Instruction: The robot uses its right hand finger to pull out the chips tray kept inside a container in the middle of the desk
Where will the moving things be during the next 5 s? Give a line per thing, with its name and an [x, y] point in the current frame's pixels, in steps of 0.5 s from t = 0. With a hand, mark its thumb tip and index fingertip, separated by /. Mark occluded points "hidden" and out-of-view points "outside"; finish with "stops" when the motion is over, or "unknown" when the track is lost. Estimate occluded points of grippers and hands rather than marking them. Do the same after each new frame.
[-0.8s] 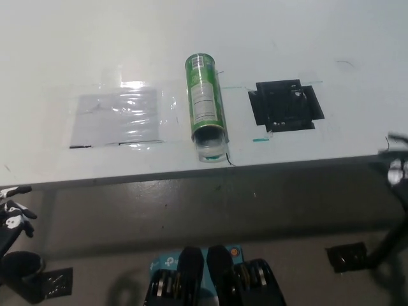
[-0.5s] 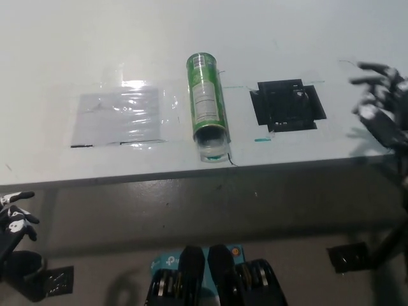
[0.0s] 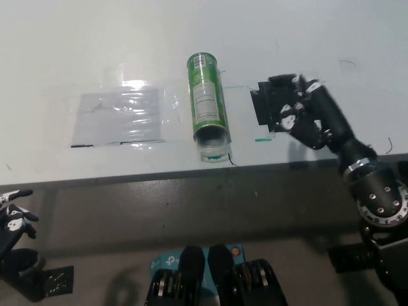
clear plastic chips tray: [207, 115] [207, 115] [207, 115] [207, 115] [207, 117] [204, 120] [205, 133] [210, 156] [211, 158] stops
left robot hand: [18, 213]/[33, 191] [17, 210]/[31, 188] [16, 208]/[30, 186] [14, 204]/[29, 182] [9, 193]/[23, 170] [7, 189]/[20, 167] [6, 189]/[20, 166] [6, 189]/[19, 166] [6, 191]/[20, 170] [7, 195]/[21, 175] [8, 201]/[21, 181]
right robot hand: [281, 110]/[268, 79] [258, 128]/[239, 114] [229, 135]/[206, 124] [223, 136]/[200, 125] [234, 159]/[216, 150] [231, 169]/[214, 160] [230, 190]/[211, 178] [238, 215]/[218, 203] [241, 202]/[225, 177] [272, 189]/[261, 152] [343, 189]/[345, 158]

